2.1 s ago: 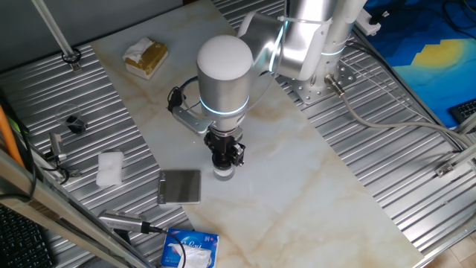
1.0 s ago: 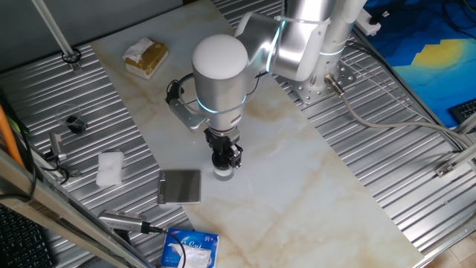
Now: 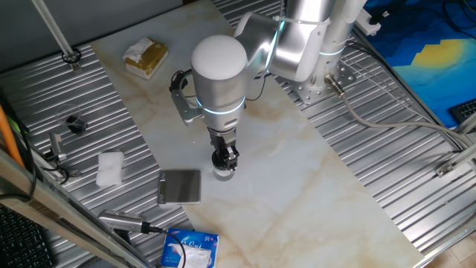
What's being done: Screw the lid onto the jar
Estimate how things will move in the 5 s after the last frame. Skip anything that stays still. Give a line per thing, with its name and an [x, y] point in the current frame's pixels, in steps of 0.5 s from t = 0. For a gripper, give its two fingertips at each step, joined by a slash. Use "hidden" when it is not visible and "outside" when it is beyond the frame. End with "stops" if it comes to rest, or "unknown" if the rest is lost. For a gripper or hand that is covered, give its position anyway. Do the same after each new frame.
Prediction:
gripper: [229, 167]/[220, 149] [227, 167]/[222, 149] [227, 167]/[222, 148] [227, 167]/[222, 148] [227, 166]/[222, 148] [227, 166]/[221, 148] [228, 166]/[221, 148] [229, 168]/[219, 146] [232, 167]/[218, 146] [234, 165]/[216, 148] [238, 164]/[211, 146]

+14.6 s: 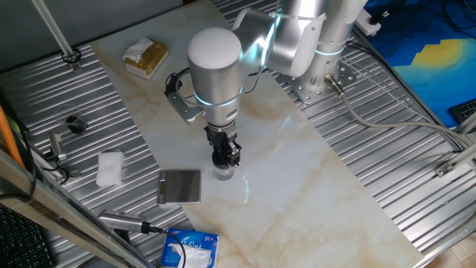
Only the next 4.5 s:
gripper: [231, 164]/[219, 150] [231, 164]/[219, 149] [231, 165]/[220, 149] [230, 165]/[220, 149] [231, 165]/[220, 149] [232, 166]/[220, 148] [235, 168]/[217, 144] [236, 164]/[216, 140] [240, 160]/[218, 135] [244, 155]/[228, 138]

